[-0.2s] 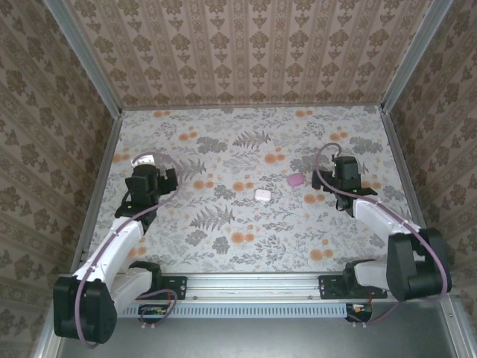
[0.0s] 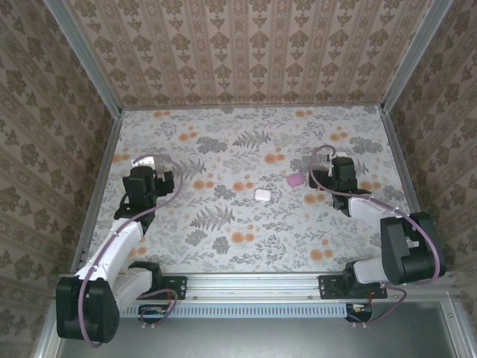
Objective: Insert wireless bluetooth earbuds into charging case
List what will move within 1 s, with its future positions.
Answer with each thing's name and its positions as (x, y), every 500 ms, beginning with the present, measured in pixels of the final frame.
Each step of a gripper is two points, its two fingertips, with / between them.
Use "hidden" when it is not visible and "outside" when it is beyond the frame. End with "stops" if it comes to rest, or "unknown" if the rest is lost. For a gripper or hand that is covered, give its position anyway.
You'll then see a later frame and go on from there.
robot's left gripper: (136, 177)/(164, 173) (139, 177)/(166, 175) (147, 169)/(173, 169)

